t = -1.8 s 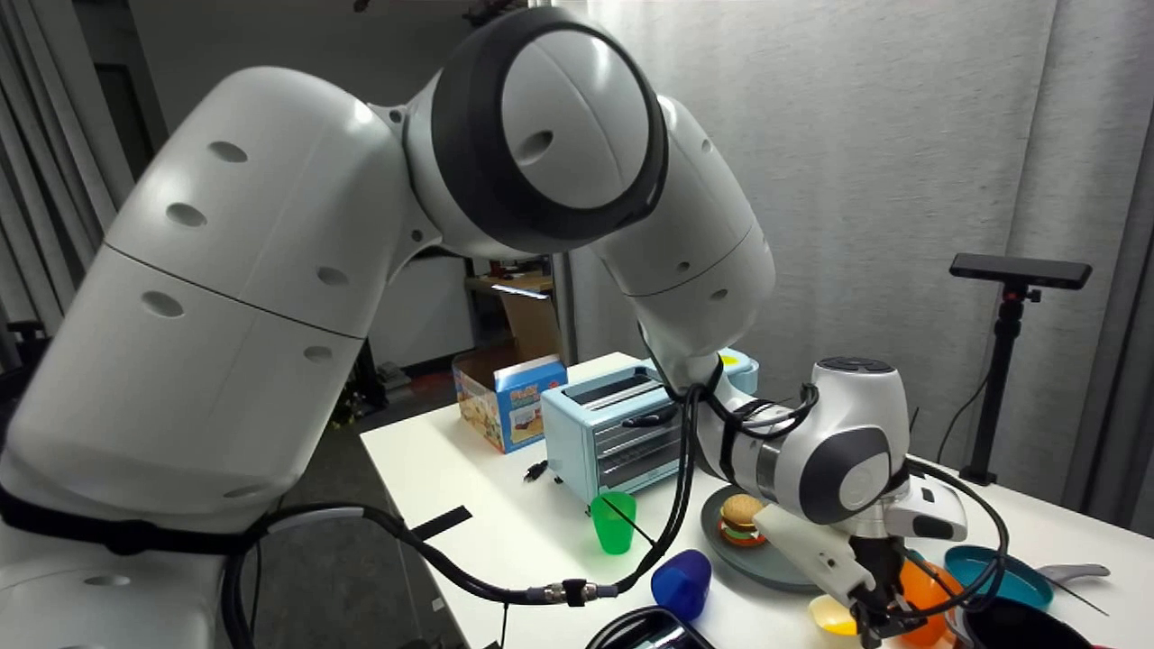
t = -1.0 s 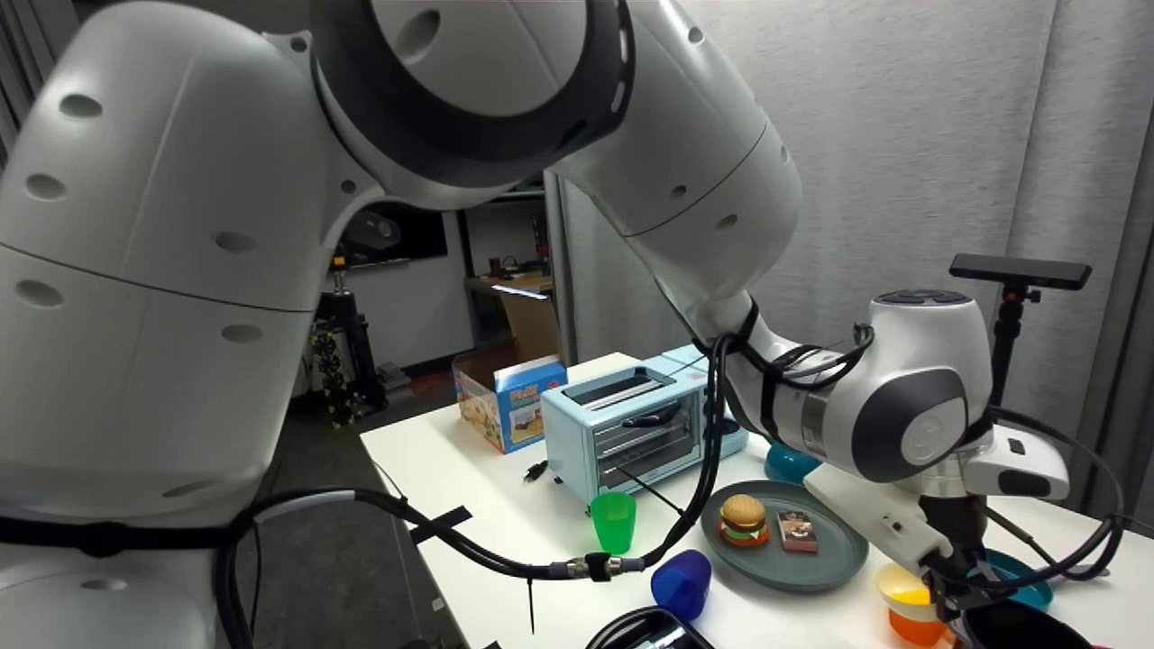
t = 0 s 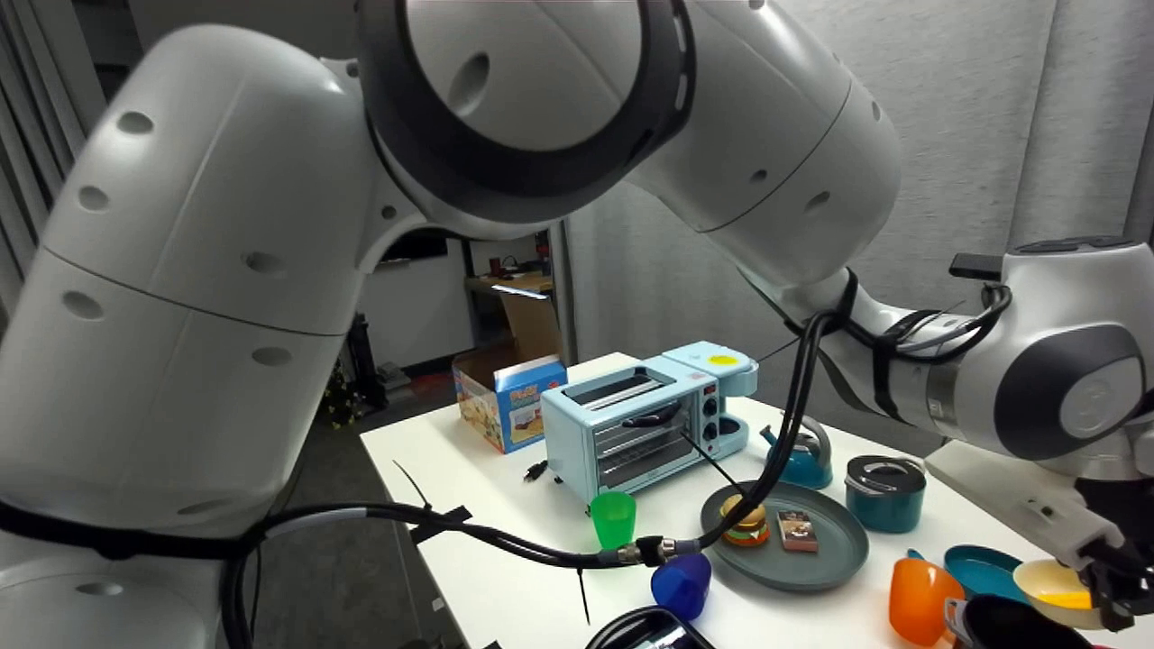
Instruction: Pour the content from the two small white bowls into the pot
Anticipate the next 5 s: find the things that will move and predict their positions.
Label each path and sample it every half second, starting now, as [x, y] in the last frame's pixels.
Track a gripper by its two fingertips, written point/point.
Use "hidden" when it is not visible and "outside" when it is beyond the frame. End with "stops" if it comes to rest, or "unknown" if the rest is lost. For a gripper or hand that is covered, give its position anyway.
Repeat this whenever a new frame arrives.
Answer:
small white bowl: [1062, 593] [1054, 627] [1064, 625] [1078, 615] [1080, 642] [1056, 628] [1027, 602] [1026, 610] [1048, 622] [1074, 604] [1136, 606]
yellow toy food pieces: [1067, 600] [1059, 633] [1067, 627] [1079, 613] [1089, 638] [1054, 626] [1014, 603] [1007, 612] [1028, 624] [1059, 609] [1121, 617]
gripper: [1119, 628]/[1115, 625] outside [1105, 646]/[1101, 644] [1132, 620]/[1128, 619] [1135, 647]/[1131, 647] [1099, 627]/[1095, 626] [1037, 574]/[1034, 574] [1051, 610]/[1048, 610] [1053, 613]/[1050, 613] [1097, 594]/[1094, 595] outside/[1152, 597]

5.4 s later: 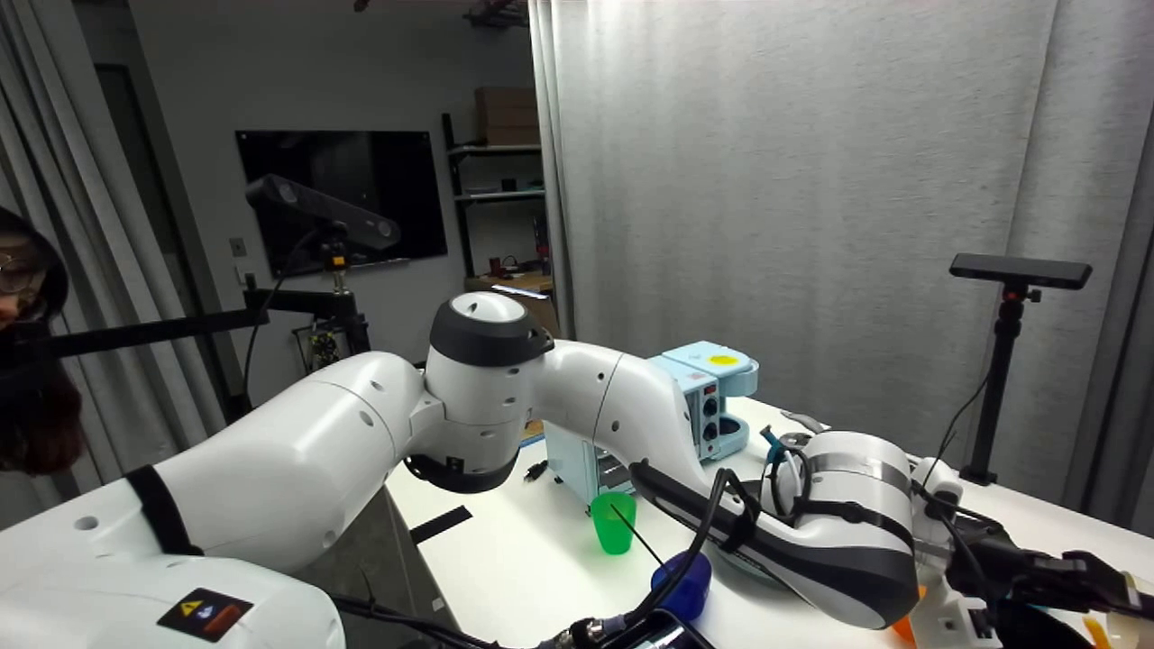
small white bowl: [1138, 609] [1131, 631] [1119, 604] [1087, 582] [1002, 585] [888, 617] [816, 642] stops
yellow toy food pieces: [1098, 633] hidden hidden [1058, 615] [1058, 615] [1058, 615] [1058, 615] [1058, 615] [1058, 615] [1058, 615] hidden
gripper: outside outside [1143, 619]/[1140, 619] [1124, 586]/[1121, 585] [1037, 589]/[1034, 588] [902, 629]/[900, 628] outside outside outside/[856, 614] outside/[935, 619] outside

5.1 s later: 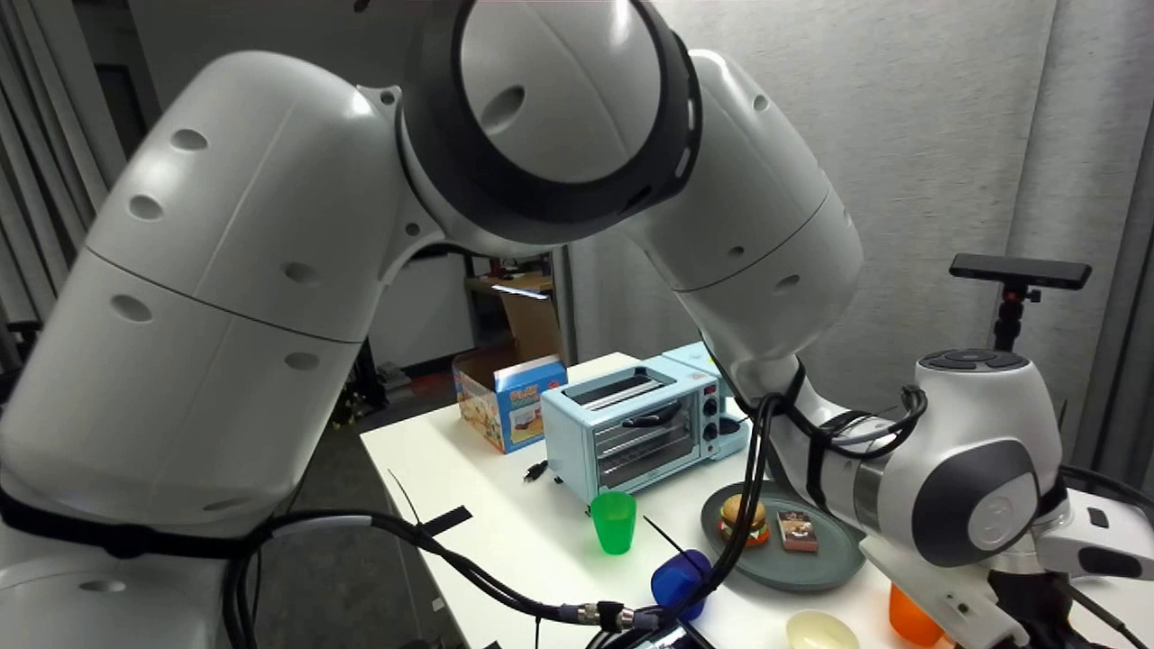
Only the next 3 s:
gripper: outside outside outside outside outside/[998, 627] outside/[949, 645] outside/[920, 634]

